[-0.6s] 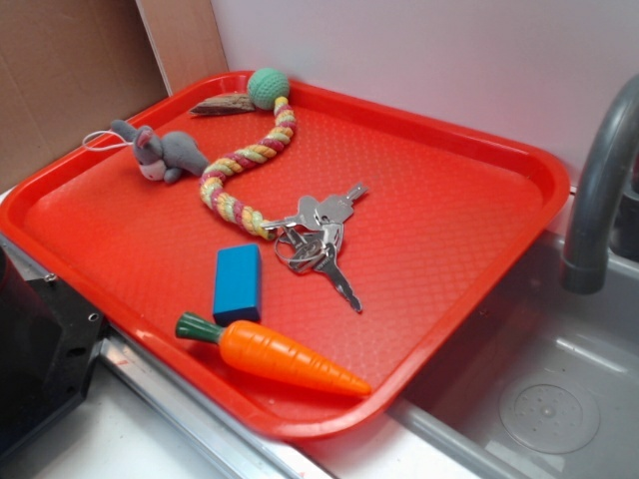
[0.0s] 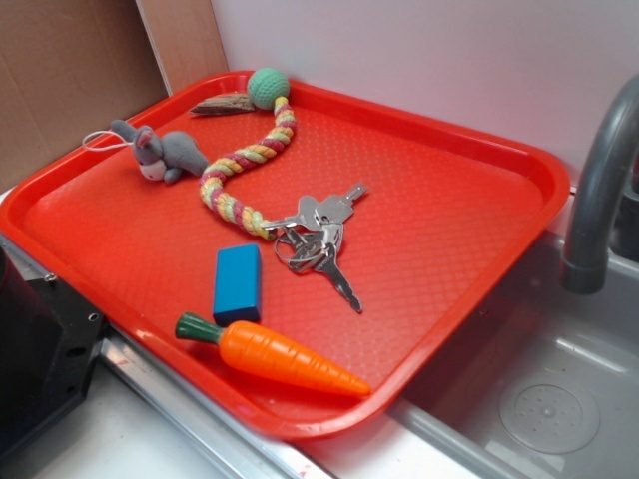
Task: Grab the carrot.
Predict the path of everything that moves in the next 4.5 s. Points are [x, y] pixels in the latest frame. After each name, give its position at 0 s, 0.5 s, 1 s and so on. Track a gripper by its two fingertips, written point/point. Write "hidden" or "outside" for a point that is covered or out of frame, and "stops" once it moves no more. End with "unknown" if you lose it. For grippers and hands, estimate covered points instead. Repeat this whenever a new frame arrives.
orange toy carrot: [273, 355] [273, 355] [273, 355] [273, 355] [272, 337] [272, 313] [274, 302] [279, 307] [214, 148] [20, 1]
blue block: [238, 284] [238, 284] [238, 284] [238, 284] [236, 279] [234, 273] [232, 269] stops
bunch of silver keys: [319, 237] [319, 237] [319, 237] [319, 237] [321, 232] [322, 227] stops
black robot gripper: outside outside outside [246, 372]/[282, 276] [247, 361]/[277, 278] [249, 348]/[271, 280] [258, 343]/[274, 286] [278, 352]/[290, 296] [235, 191]/[232, 135] outside

